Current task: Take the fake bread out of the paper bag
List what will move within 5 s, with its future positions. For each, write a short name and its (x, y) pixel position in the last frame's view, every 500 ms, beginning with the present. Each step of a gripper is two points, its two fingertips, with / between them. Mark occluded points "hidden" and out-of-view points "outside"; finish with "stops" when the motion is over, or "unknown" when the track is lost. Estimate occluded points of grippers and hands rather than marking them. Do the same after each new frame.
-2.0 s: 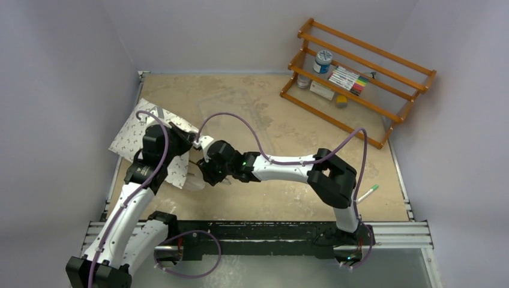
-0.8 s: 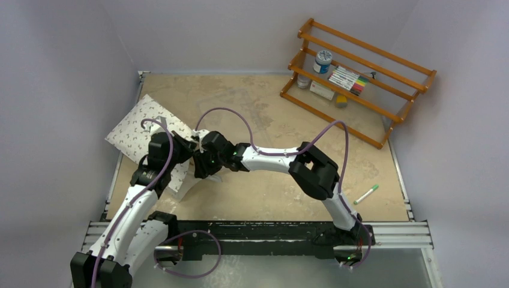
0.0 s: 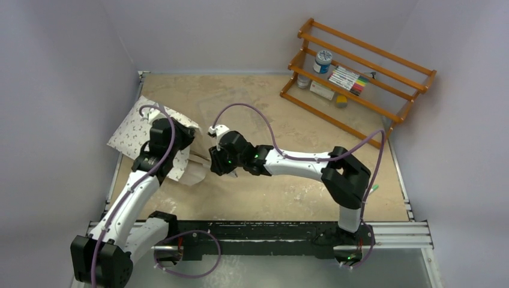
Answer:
metal tongs: (208, 162) (217, 162) (211, 157) (206, 153) (201, 150) (201, 150) (212, 156) (225, 160) (233, 162) (232, 161) (227, 162)
robot's left gripper: (193, 130)/(193, 130) (192, 128)/(192, 128) (195, 130)/(195, 130) (198, 129)/(198, 129) (199, 129)/(199, 129) (195, 128)/(195, 128) (198, 119)/(198, 119) (195, 116)/(195, 116) (195, 113)/(195, 113) (196, 118)/(196, 118) (193, 122)/(193, 122)
robot's right gripper: (212, 168)/(217, 165) (221, 167)/(226, 164) (215, 161)/(220, 158) (210, 160)/(216, 155) (204, 158)/(212, 152) (205, 153)/(205, 153) (216, 159)/(217, 158) (230, 166)/(232, 164) (241, 170)/(243, 169) (234, 165)/(236, 163) (222, 169)/(227, 166)

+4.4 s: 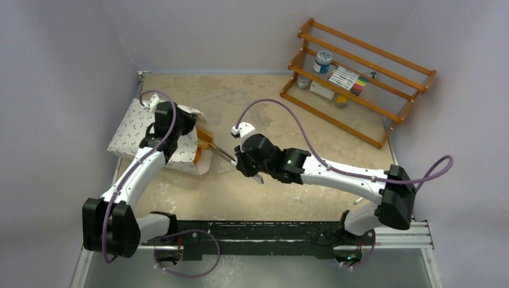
metal tongs: (232, 161) (227, 162) (222, 163) (222, 162) (222, 158) (221, 154) (218, 155) (216, 156) (215, 154) (220, 155) (227, 157)
robot's left gripper: (196, 116)/(196, 116) (193, 122)/(193, 122) (192, 125)/(192, 125) stops
robot's right gripper: (238, 166)/(240, 164) (223, 168)/(226, 165) (222, 172)/(228, 168) (224, 167)/(230, 163) (226, 165)/(232, 161) (222, 160)/(228, 156) (219, 161)/(225, 157) (217, 163)/(223, 158) (216, 160)/(222, 157) (220, 159)/(225, 156) (232, 164)/(237, 160)

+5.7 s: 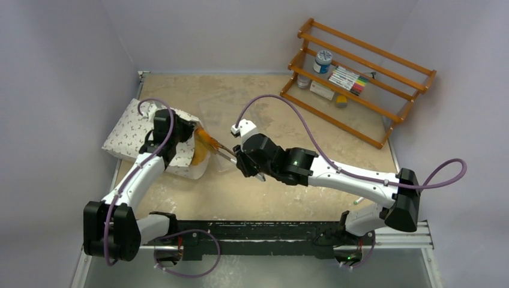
metal tongs: (235, 158) (239, 155) (246, 137) (254, 113) (251, 115) (249, 118) (247, 122) (243, 132) (238, 147) (232, 165) (224, 170)
fake bread slice: (208, 139) (213, 135) (226, 118) (242, 95) (239, 98) (236, 101) stops
robot's right gripper: (238, 164)/(243, 161) (242, 163)/(247, 160) (250, 154)/(255, 151) (256, 123)/(261, 121) (250, 120)/(255, 118) (247, 124)/(254, 121) (249, 129)/(256, 126) (248, 131)/(255, 127) (242, 153)/(248, 149) (236, 171)/(240, 167) (228, 176)/(233, 171)

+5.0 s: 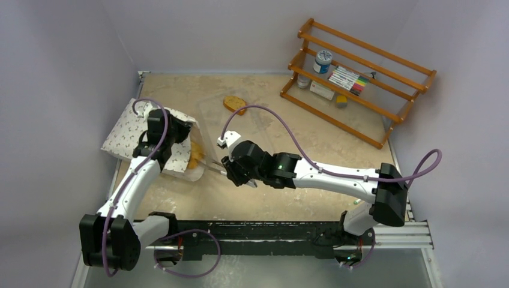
metal tongs: (224, 170) (216, 163) (214, 159) (213, 154) (213, 156) (217, 156) (221, 157) (230, 144) (240, 131) (232, 123) (229, 120)
fake croissant: (194, 156) (193, 157) (193, 156) (192, 155) (192, 157) (194, 155) (196, 152) (210, 138) (225, 124) (219, 118) (216, 117)
robot's right gripper: (228, 176)/(233, 171) (217, 168)/(223, 162) (214, 161)/(220, 155) (214, 159)/(221, 153) (212, 163)/(219, 157) (217, 162)/(217, 162) (226, 159)/(226, 159) (242, 158)/(243, 157) (245, 136)/(247, 136) (230, 124)/(231, 123) (229, 124)/(235, 121)

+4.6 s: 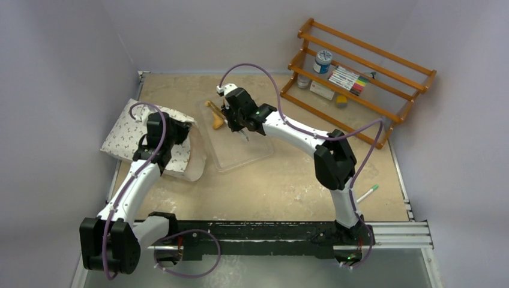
metal tongs: (229, 121) (229, 119) (229, 119) (231, 117) (233, 115) (234, 113) (236, 134) (237, 158) (227, 171) (219, 171) (211, 169)
robot's right gripper: (229, 125)/(232, 123) (229, 124)/(235, 120) (229, 123)/(235, 120) (229, 122)/(237, 119) (233, 124)/(240, 120) (235, 117)/(244, 113) (241, 147)/(249, 142) (241, 166)/(247, 160) (232, 179)/(237, 174) (225, 180)/(230, 174) (212, 171)/(218, 164)

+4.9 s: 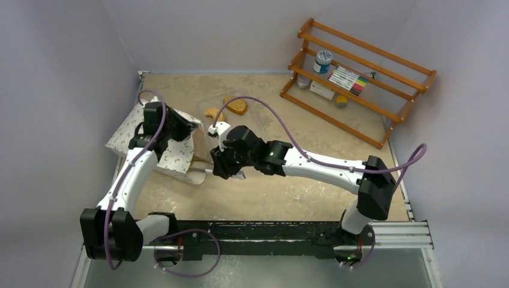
metal tongs: (210, 168) (215, 179) (220, 191) (220, 193) (220, 193) (221, 193) (222, 194) (219, 187) (211, 178) (202, 175) (200, 180)
robot's left gripper: (197, 126)/(197, 126) (199, 128)/(199, 128) (200, 130)/(200, 130) (201, 132)/(201, 132) (201, 133)/(201, 133) (202, 134)/(202, 134) (202, 136)/(202, 136) stops
robot's right gripper: (214, 172)/(220, 165) (202, 167)/(210, 160) (216, 176)/(223, 169) (222, 198)/(228, 188) (223, 206)/(232, 193) (216, 207)/(224, 196) (220, 205)/(226, 198) (218, 190)/(224, 183) (210, 183)/(217, 176) (201, 182)/(209, 173) (196, 185)/(203, 176)

